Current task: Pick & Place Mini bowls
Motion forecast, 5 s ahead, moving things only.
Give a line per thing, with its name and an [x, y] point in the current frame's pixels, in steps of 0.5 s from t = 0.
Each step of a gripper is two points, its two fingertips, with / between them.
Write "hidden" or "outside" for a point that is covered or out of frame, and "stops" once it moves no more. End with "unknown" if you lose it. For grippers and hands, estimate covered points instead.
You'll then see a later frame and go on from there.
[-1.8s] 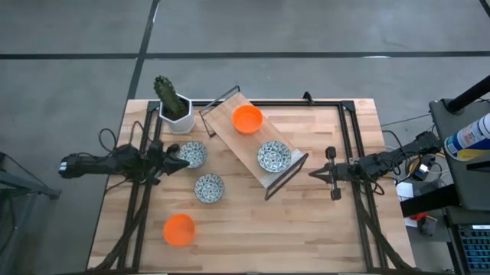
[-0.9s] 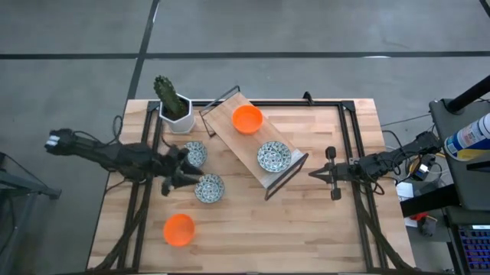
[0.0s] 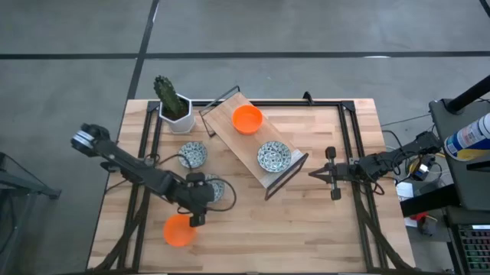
blue patterned bowl: [209, 188] [209, 188] [211, 186] [216, 179] [238, 160] [268, 155] [273, 150] [274, 151] [274, 153] [272, 152] [270, 152]
robot's left gripper: [212, 199]/[212, 210] [213, 199]/[214, 209] [213, 203]/[213, 203] [218, 195]/[218, 196] [237, 175]/[236, 175] [260, 168]/[260, 169] [267, 162]/[267, 163] stops

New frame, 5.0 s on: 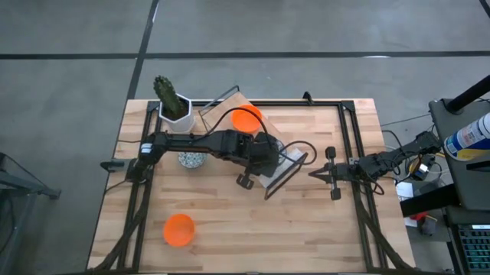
robot's left gripper: [266, 162]/[265, 165] [265, 160]/[264, 163] [265, 158]/[262, 164] [263, 155]/[260, 162] [269, 158]/[266, 165] [271, 152]/[268, 160] [269, 151]/[266, 159] [267, 142]/[265, 150] [229, 150]/[228, 158] [204, 154]/[205, 162] [198, 161]/[199, 168]

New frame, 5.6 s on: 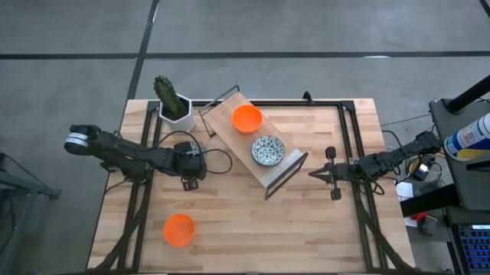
blue patterned bowl: [192, 155] [192, 155] [197, 158] [207, 163] [234, 162] [255, 152] [260, 150] [266, 147] stops
robot's left gripper: [196, 162]/[197, 169] [197, 165]/[197, 166] [201, 168]/[201, 169] [209, 179]/[209, 179] [230, 177]/[230, 177] [251, 163]/[251, 163] [259, 156]/[259, 156] [260, 160]/[260, 160] [263, 156]/[262, 157] stops

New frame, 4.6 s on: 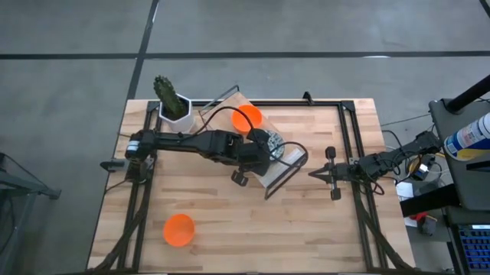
robot's left gripper: [262, 156]/[261, 157] [261, 153]/[259, 158] [266, 150]/[264, 155] [264, 147]/[263, 152] [243, 162]/[242, 167] [212, 196]/[211, 202] [195, 229]/[196, 234] [190, 237]/[192, 242] [188, 240]/[189, 245] [193, 239]/[194, 244] [191, 235]/[193, 239]

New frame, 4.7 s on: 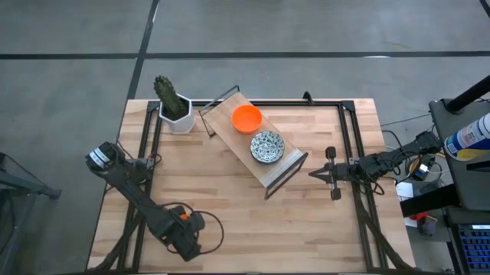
orange bowl: [179, 227] [182, 221] [187, 211] [201, 186] [222, 143] [236, 112] [239, 105] [243, 109] [245, 112] stops
robot's left gripper: [192, 236]/[193, 241] [189, 232]/[190, 236] [190, 229]/[190, 230] [203, 203]/[203, 203] [223, 157]/[223, 157] [235, 124]/[235, 124] [239, 120]/[239, 120] [241, 123]/[241, 123] [241, 123]/[241, 124] [240, 119]/[239, 123] [241, 114]/[239, 119]

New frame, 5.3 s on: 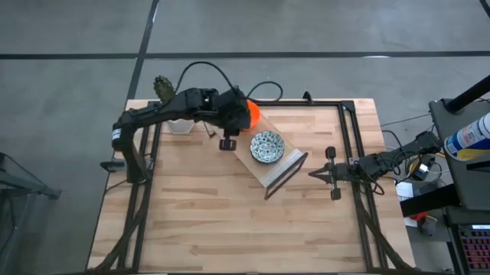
robot's left gripper: [243, 123]/[243, 127] [238, 146]/[238, 146] [214, 163]/[214, 163] [204, 165]/[204, 165] [194, 163]/[194, 163] stops

